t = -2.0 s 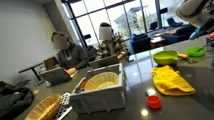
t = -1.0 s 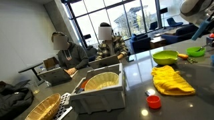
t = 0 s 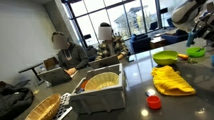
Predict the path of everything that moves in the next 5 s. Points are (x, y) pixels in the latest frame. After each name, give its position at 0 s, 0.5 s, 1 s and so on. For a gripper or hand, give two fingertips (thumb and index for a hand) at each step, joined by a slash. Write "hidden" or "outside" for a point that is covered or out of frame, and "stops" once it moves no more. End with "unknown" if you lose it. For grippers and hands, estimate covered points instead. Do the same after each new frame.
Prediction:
robot gripper: outside outside outside (212, 47)/(213, 42) (211, 44)/(213, 40) (211, 44)/(213, 40) (210, 45)/(213, 40) (212, 41)/(213, 37) outside outside outside

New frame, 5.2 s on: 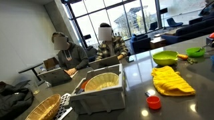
hand on the right: (118, 58)/(118, 60) (118, 58)/(118, 60) (118, 58)/(118, 60) (118, 58)/(118, 60) (118, 58)/(118, 60) (118, 58)/(118, 60) (118, 59)/(119, 61) (119, 60)/(120, 62) stops

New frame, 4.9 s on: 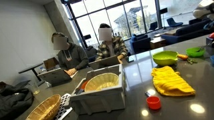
robot gripper: outside outside (206, 21)/(213, 17) (203, 23)/(212, 20) (199, 27)/(210, 23) outside outside outside (196, 19)/(213, 16) (196, 26)/(213, 23) (197, 37)/(211, 35)

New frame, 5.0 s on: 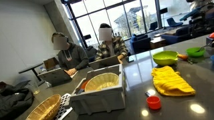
robot gripper: (197, 37)/(211, 35) (194, 44)/(211, 42) (196, 48)/(212, 46) (198, 50)/(213, 48) (199, 51)/(213, 49) (199, 52)/(213, 50) (200, 52)/(211, 51) (202, 52)/(208, 51) (200, 53)/(206, 52) (194, 52)/(200, 53) (191, 52)/(196, 53)
hand on the right: (119, 61)/(121, 64) (119, 61)/(121, 64) (119, 61)/(121, 64) (118, 59)/(120, 62) (118, 58)/(118, 60) stops

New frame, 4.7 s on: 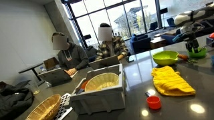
small green bowl: (197, 52) (198, 52) (196, 52) (192, 52) (192, 52) (195, 49) (196, 46) (197, 42) (203, 36) (208, 32) (211, 32)
metal fork: (203, 48) (202, 46) (194, 47) (180, 49) (181, 49) (183, 48) (185, 45) (186, 41) (192, 35) (197, 31) (201, 31)
robot gripper: (191, 52)/(197, 53) (191, 52)/(195, 53) (192, 52)/(195, 54) (192, 51)/(194, 54) (193, 50)/(195, 53) (195, 46)/(197, 48) (196, 43)/(197, 45) (197, 39)/(198, 42) (203, 33)/(204, 36) (209, 29)/(210, 32) (212, 29)/(213, 32)

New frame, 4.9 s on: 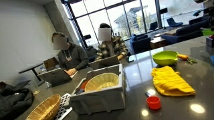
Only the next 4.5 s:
small green bowl: (211, 32) (211, 33) (211, 35) (210, 36) (210, 34) (209, 27) hidden hidden hidden hidden
metal fork: (201, 30) (200, 32) (200, 33) (200, 35) (199, 33) (199, 24) hidden hidden hidden hidden
robot gripper: (212, 29)/(213, 31) (212, 30)/(213, 33) (212, 32)/(213, 34) (212, 33)/(213, 36) (211, 32)/(212, 34) (210, 24)/(211, 27) outside outside outside outside

